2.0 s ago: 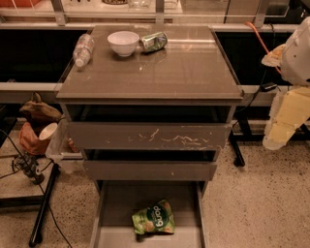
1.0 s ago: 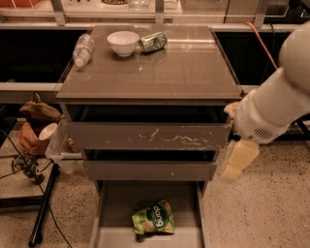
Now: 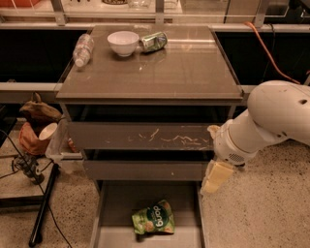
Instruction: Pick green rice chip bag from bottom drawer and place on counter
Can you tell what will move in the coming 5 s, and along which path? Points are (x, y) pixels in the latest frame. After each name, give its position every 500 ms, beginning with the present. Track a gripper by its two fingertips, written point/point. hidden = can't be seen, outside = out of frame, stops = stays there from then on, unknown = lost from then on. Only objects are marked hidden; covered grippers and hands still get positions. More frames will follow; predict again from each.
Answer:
robot gripper: (204, 193)/(208, 128) (186, 199)/(193, 139) (163, 207)/(172, 157) (161, 211)/(171, 162) (158, 215)/(170, 166) (143, 225)/(158, 182) (133, 231)/(148, 191) (131, 230)/(146, 194) (131, 231)/(147, 194) (134, 234)/(149, 199) (137, 238)/(152, 203)

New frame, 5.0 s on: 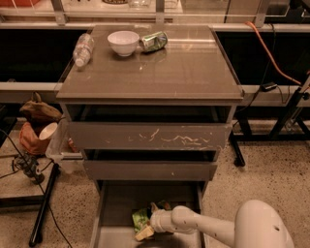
green rice chip bag: (154, 219) (153, 219) (152, 219) (151, 219) (151, 219) (163, 206) (168, 196) (168, 196) (166, 195) (161, 198) (160, 186)
robot gripper: (137, 238)/(152, 203) (137, 235)/(150, 205) (136, 231)/(149, 206) (136, 228)/(147, 208) (137, 226)/(146, 211) (150, 211)/(160, 197) (155, 202)/(165, 188) (155, 202)/(165, 188) (152, 200)/(163, 186) (146, 203)/(158, 187) (143, 195)/(155, 177)

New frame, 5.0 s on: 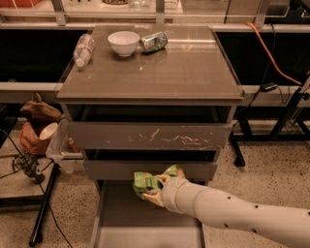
green rice chip bag: (160, 186) (160, 179) (161, 159) (162, 141) (163, 124) (166, 97) (172, 54) (175, 45) (174, 47) (170, 51) (162, 57)
robot gripper: (143, 195)/(155, 177) (143, 190)/(155, 171) (143, 173)/(154, 152) (142, 157)/(154, 135) (142, 142)/(154, 118) (144, 117)/(156, 92) (151, 76)/(162, 48) (154, 61)/(165, 36) (156, 60)/(166, 37) (154, 61)/(164, 41) (145, 67)/(156, 48)

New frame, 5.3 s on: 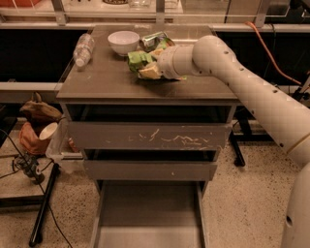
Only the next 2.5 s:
robot gripper: (139, 72)/(150, 53) (139, 72)/(150, 53) (139, 72)/(150, 53) (136, 79)/(152, 49) (135, 90)/(160, 42) (147, 82)/(177, 26)

